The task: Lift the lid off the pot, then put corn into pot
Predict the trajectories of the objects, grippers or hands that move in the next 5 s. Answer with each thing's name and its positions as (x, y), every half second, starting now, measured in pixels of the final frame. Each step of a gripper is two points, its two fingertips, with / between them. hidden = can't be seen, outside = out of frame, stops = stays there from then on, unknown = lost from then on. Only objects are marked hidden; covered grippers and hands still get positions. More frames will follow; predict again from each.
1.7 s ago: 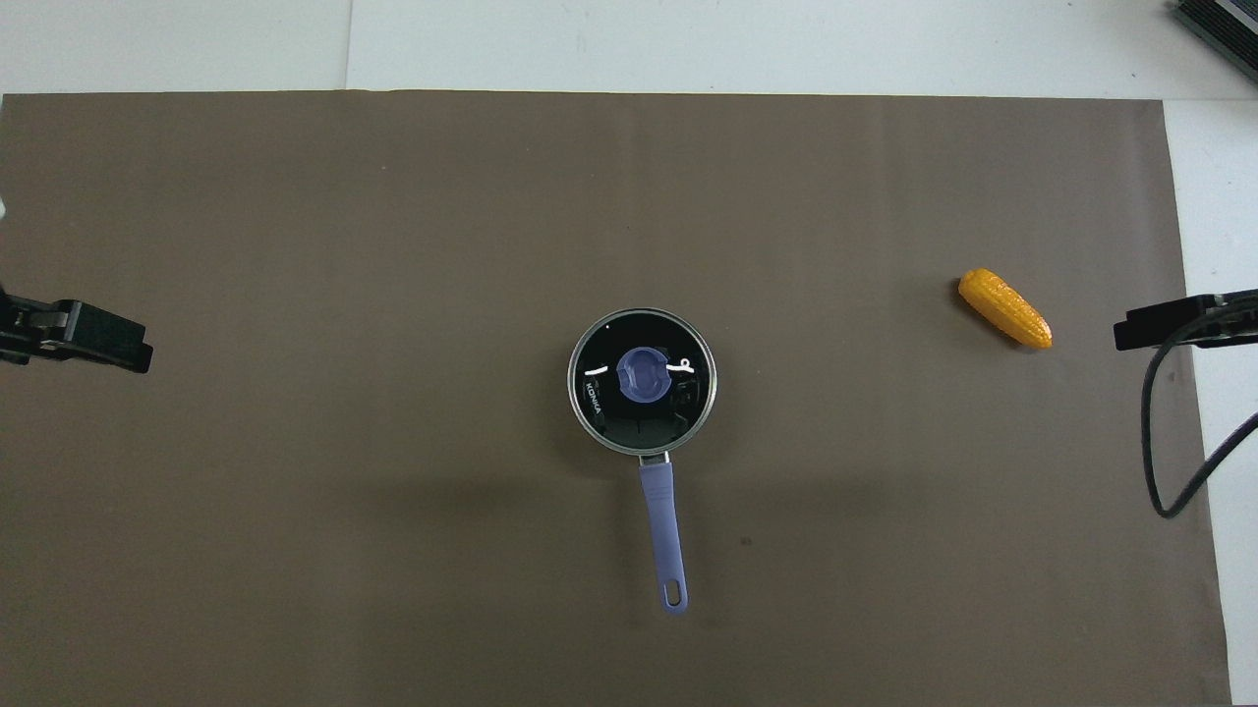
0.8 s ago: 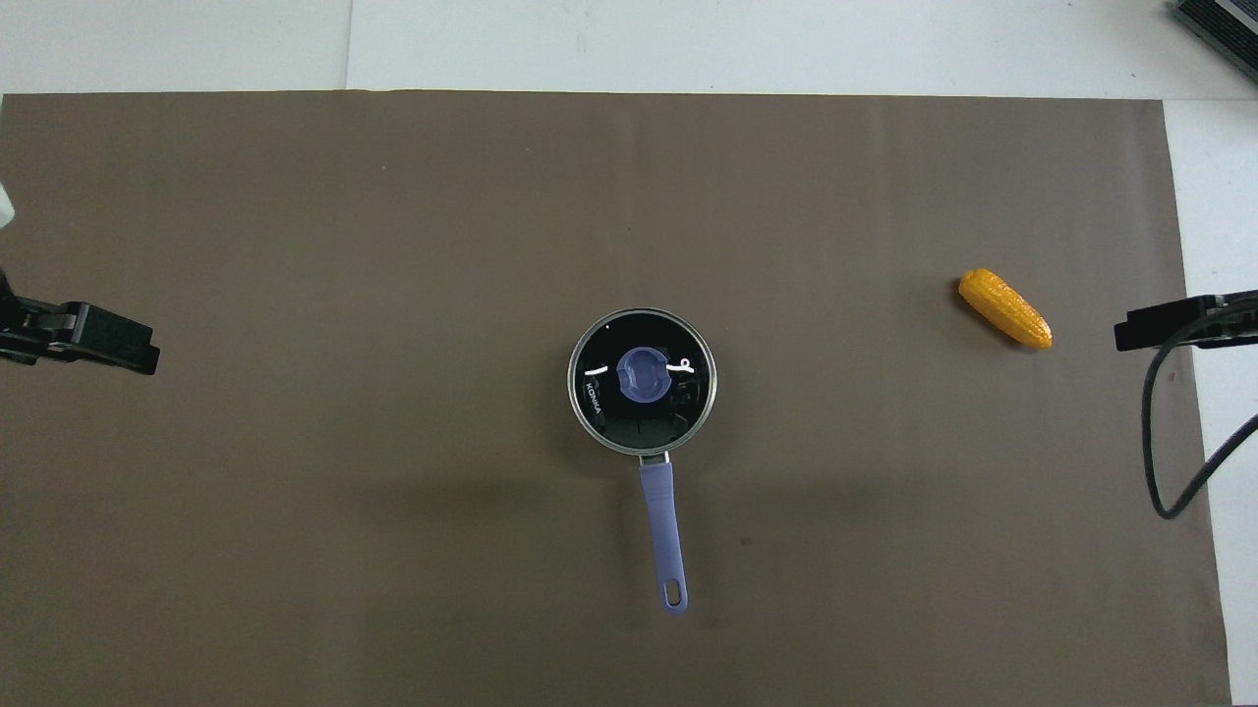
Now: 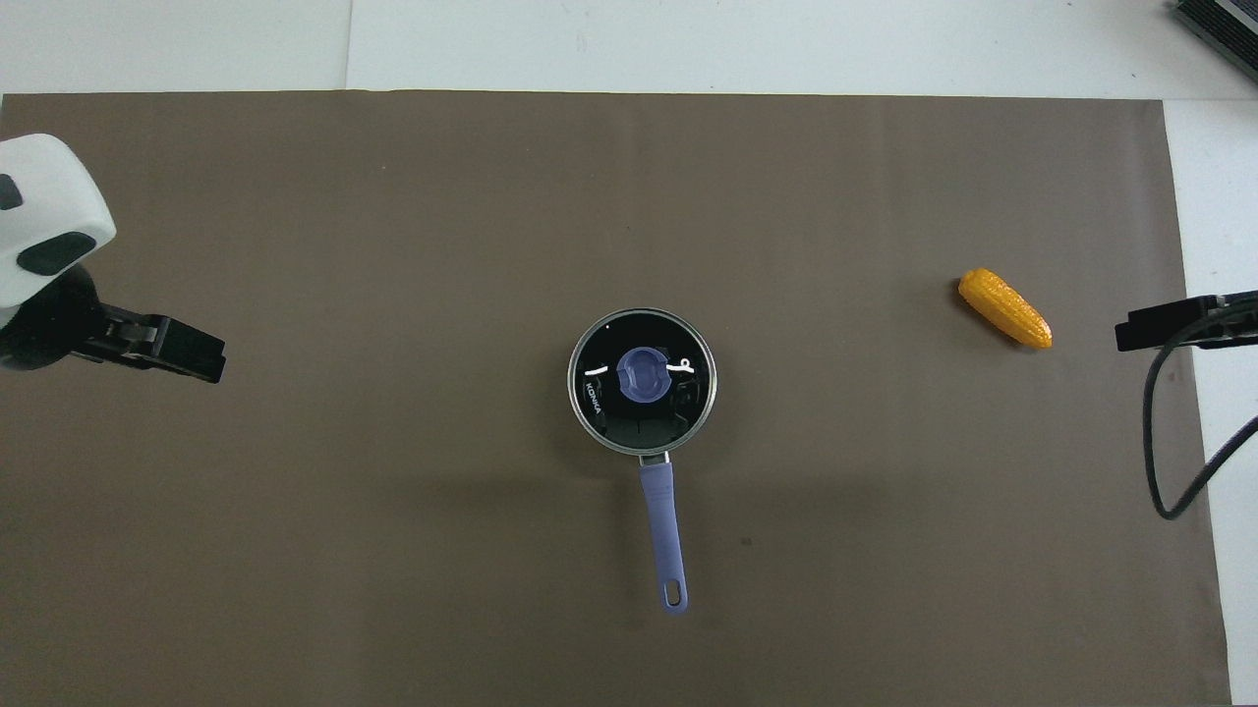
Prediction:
yellow corn cob: (1004, 308) (1004, 308) (1004, 308) (1004, 308) (1004, 308) (1004, 308) (1004, 308) (1004, 308) (1004, 308) (1008, 298) (1026, 285)
robot's left gripper: (210, 366)/(100, 349) (324, 372)/(220, 349) (463, 356)/(364, 347) (554, 358)/(464, 354) (636, 367)/(554, 372) (674, 365)/(594, 373) (680, 344)/(603, 354) (677, 354)/(604, 364) (672, 362)/(611, 370) (671, 368)/(613, 375) (665, 370)/(618, 376)
robot's right gripper: (1236, 331)/(1127, 337) (1236, 331)/(1127, 337) (1236, 331)/(1128, 337) (1240, 331)/(1131, 337) (1146, 301)/(1056, 322) (1049, 271)/(987, 314) (1017, 255)/(979, 313) (1024, 273)/(988, 327) (1008, 289)/(986, 318) (1005, 286)/(986, 303) (1029, 273)/(1003, 285)

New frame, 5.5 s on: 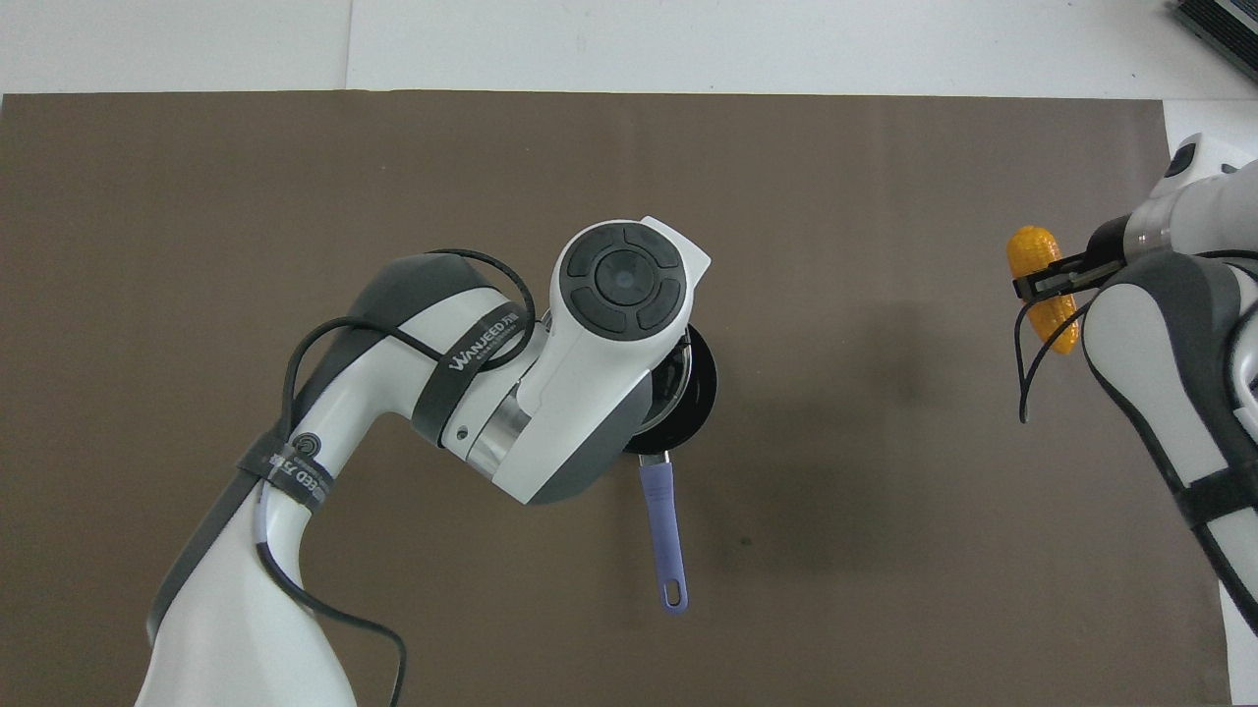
glass lid with blue knob: (617, 363) (540, 323) (388, 271) (305, 290) (247, 317) (250, 342) stops
yellow corn cob: (1044, 289) (1003, 287) (809, 295) (712, 328) (645, 362) (645, 379) hidden hidden (645, 391) stops
robot's left gripper: (635, 346)/(586, 355) (529, 292)/(479, 301) (406, 257)/(356, 263) (295, 281)/(248, 281) (257, 307)/(213, 305) (258, 335)/(217, 332) (262, 320)/(191, 315) (261, 290)/(183, 291) (216, 302)/(124, 301) (160, 337)/(57, 337) (124, 345)/(14, 344)
robot's right gripper: (1049, 276)/(1020, 286) (981, 277)/(949, 283) (821, 288)/(789, 293) (673, 328)/(641, 331) (662, 354)/(633, 357) (654, 373)/(626, 377) (656, 378)/(628, 382) (666, 383)/(615, 390) (683, 358)/(611, 365) (816, 288)/(732, 285) (983, 275)/(880, 266)

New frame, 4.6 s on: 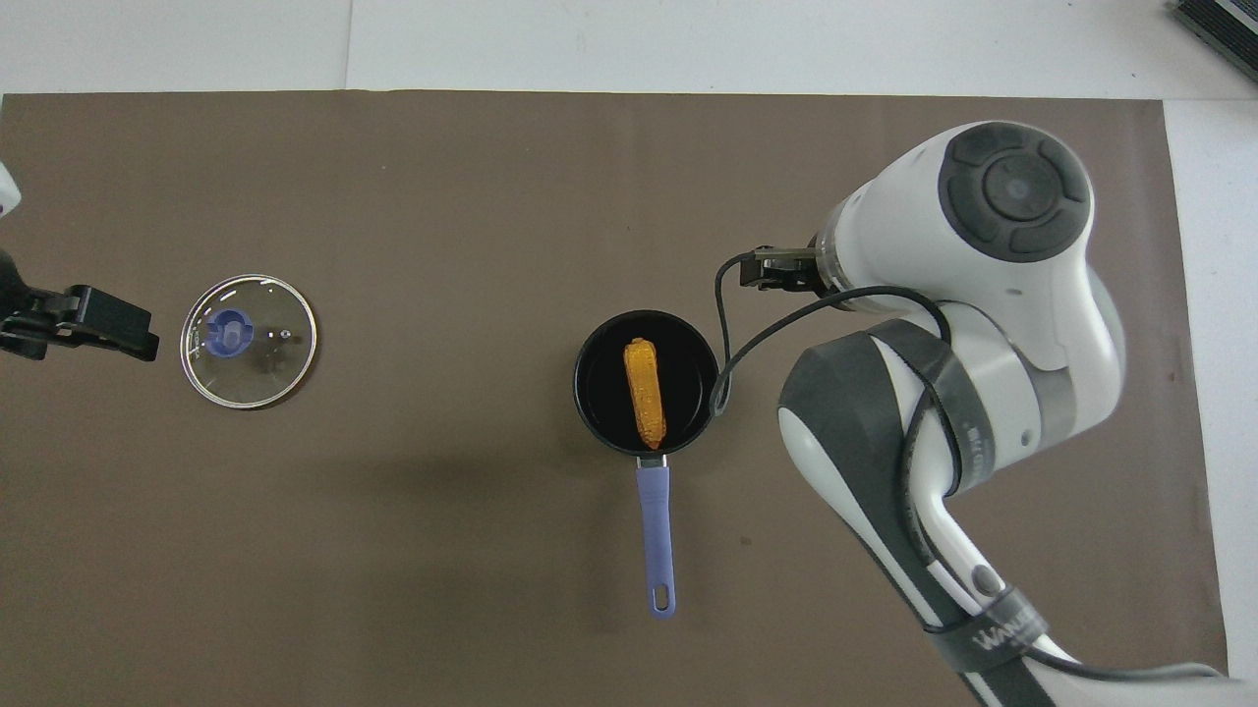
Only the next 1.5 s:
robot's left gripper: (144, 346)/(38, 346) (124, 345)/(13, 345) (124, 348)/(13, 347) (113, 348)/outside
robot's right gripper: (855, 284)/(766, 278) (1040, 285)/(931, 273) (1169, 327)/(1054, 306) (1220, 334)/(1107, 323)

